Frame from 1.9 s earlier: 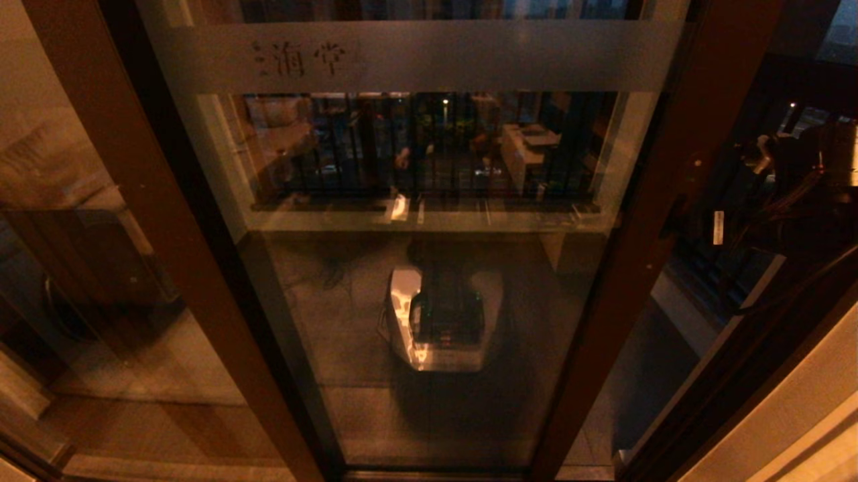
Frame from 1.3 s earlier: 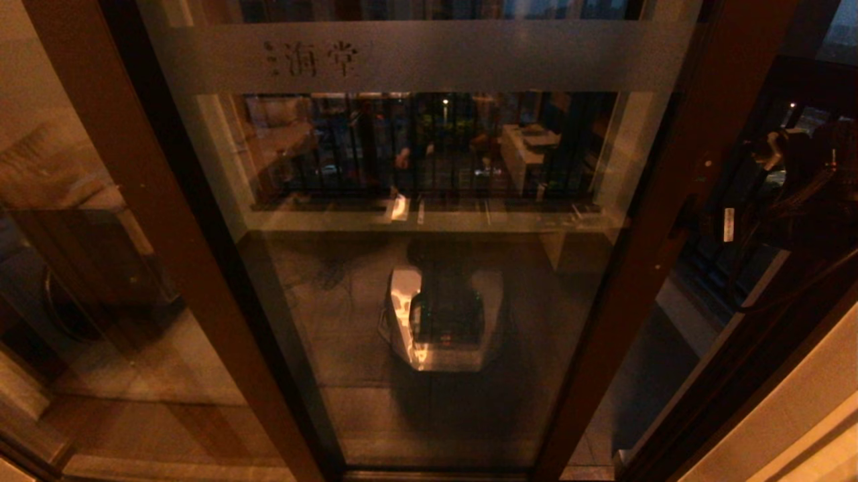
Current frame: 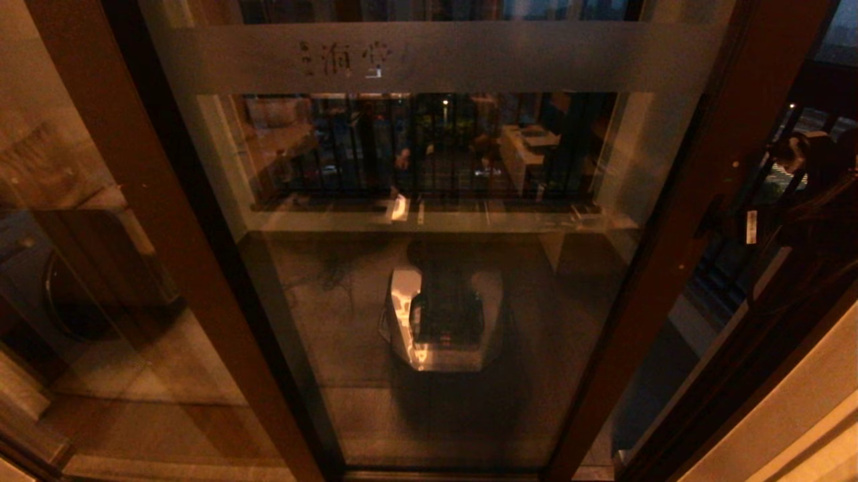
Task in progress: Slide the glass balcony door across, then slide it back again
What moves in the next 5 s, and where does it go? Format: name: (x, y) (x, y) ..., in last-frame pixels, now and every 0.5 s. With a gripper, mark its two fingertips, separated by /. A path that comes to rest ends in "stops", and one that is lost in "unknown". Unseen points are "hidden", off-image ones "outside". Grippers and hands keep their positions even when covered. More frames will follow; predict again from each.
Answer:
sliding glass door: (383, 214) (388, 214) (396, 214) (404, 214) (412, 214) (415, 214) (417, 214) (421, 214) (430, 214) (438, 214) (448, 214)
right gripper: (715, 212)/(711, 224) (720, 212)/(716, 224) (726, 213)/(722, 225) (735, 213)/(731, 225) (744, 213)/(740, 225) (747, 213)/(743, 225) (748, 213)/(744, 225) (751, 213)/(747, 225) (759, 215)/(755, 227) (766, 216)/(761, 228) (774, 216)/(770, 228)

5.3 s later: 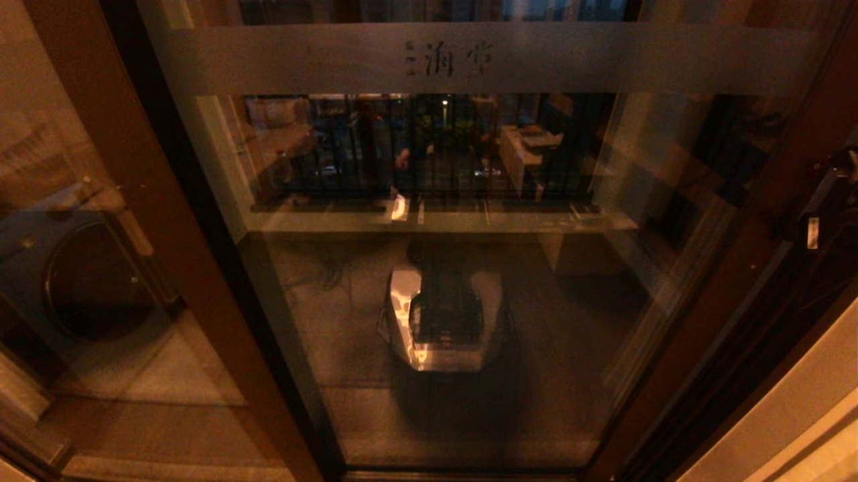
right gripper: (784, 216)/(780, 228) (787, 216)/(783, 228) (787, 215)/(783, 227) (790, 214)/(786, 226) (800, 213)/(796, 226) (820, 212)/(816, 224) outside outside outside (806, 206)/(800, 218) (801, 206)/(796, 218)

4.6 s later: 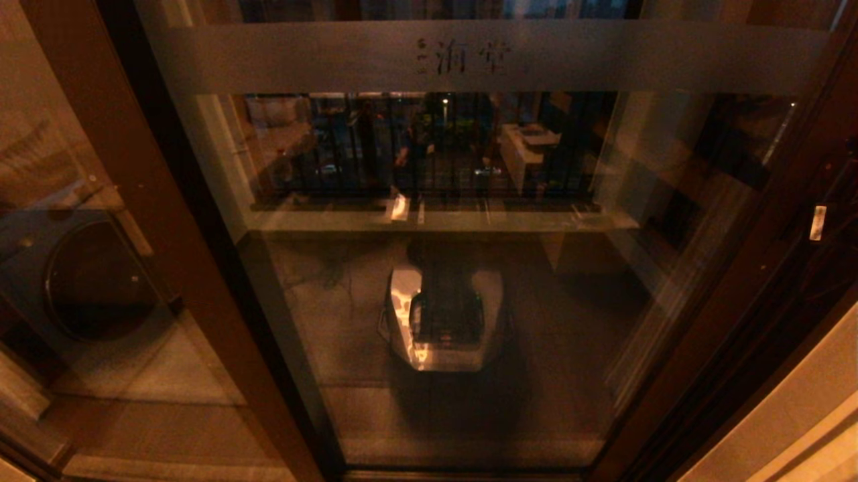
sliding glass door: (465, 214) (465, 214) (465, 214) (465, 214) (466, 214) (470, 214) (479, 214) (488, 214) (497, 214) (507, 214) (512, 214)
right gripper: (806, 206)/(800, 218) (800, 206)/(794, 218) (795, 207)/(789, 219) (790, 209)/(785, 221) (789, 209)/(783, 221) (790, 209)/(785, 221) (798, 208)/(792, 220) (807, 207)/(802, 219) (816, 206)/(811, 218) (824, 204)/(819, 216) (832, 208)/(826, 220)

